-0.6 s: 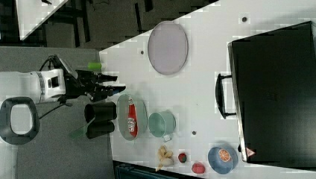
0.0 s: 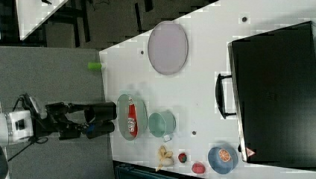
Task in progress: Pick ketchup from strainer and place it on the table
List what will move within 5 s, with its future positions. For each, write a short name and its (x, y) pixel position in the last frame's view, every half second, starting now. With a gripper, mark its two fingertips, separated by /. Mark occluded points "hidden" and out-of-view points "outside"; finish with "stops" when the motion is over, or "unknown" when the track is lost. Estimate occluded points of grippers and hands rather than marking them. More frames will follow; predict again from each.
red ketchup bottle: (132, 120) (132, 120) (132, 120) (132, 120) (132, 120) (132, 119) (129, 118) (117, 120) (105, 112) (94, 93) (121, 76)
black robot gripper: (89, 106)/(95, 128) (90, 118)/(95, 129) (92, 129)/(96, 130) (108, 128)/(112, 129) (124, 127)/(129, 128) (132, 124)/(137, 125) (129, 122)/(133, 123) (116, 126)/(121, 127) (105, 119)/(110, 121) (95, 100)/(100, 102) (122, 85)/(127, 87)

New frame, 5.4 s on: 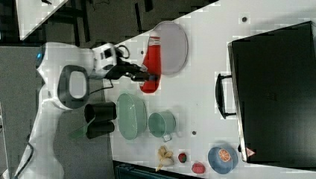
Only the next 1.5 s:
red ketchup bottle: (152, 65) (168, 74) (176, 83) (185, 92)
black robot gripper: (152, 75)/(157, 78) (168, 83)/(174, 86) (178, 89)/(182, 92) (187, 96)/(191, 99)

